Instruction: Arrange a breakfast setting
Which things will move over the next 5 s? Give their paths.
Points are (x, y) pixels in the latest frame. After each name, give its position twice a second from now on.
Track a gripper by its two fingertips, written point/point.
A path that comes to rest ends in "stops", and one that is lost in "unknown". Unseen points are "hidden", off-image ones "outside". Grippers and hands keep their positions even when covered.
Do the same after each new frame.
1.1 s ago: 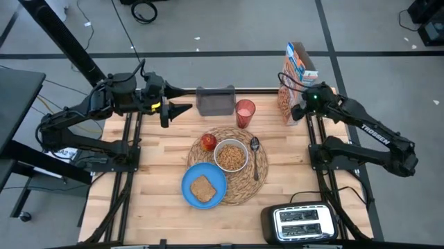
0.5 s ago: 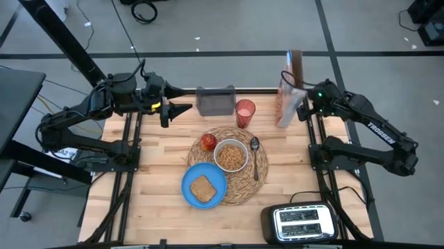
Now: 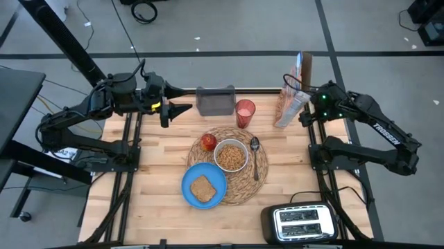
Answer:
robot's left gripper: (189, 93)/(193, 106) (189, 94)/(193, 107) (189, 94)/(193, 107) (190, 90)/(193, 103) (191, 91)/(192, 105) (191, 92)/(192, 102) (193, 100)/(194, 104) (175, 97)/(175, 98) (166, 106)/(166, 107) (168, 127)/(168, 128) (162, 139)/(162, 140)
robot's right gripper: (298, 119)/(311, 115) (285, 117)/(297, 116) (293, 106)/(307, 103) (303, 104)/(318, 97) (306, 111)/(318, 101) (310, 114)/(321, 104) (309, 117)/(313, 107) (294, 110)/(293, 108) (269, 115)/(269, 115) (276, 131)/(276, 130) (288, 137)/(288, 136)

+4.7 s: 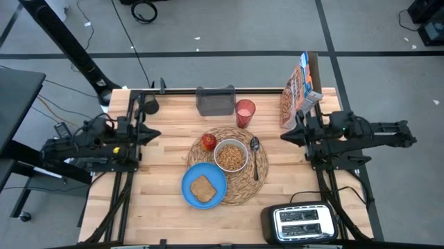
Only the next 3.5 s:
robot's left gripper: (163, 132)/(163, 133) (165, 143)/(165, 144) (173, 144)/(173, 144) (174, 151)/(174, 151) stops
robot's right gripper: (279, 136)/(279, 135) (284, 140)/(284, 139) (278, 143)/(278, 142) (276, 140)/(276, 139) (274, 147)/(274, 146) stops

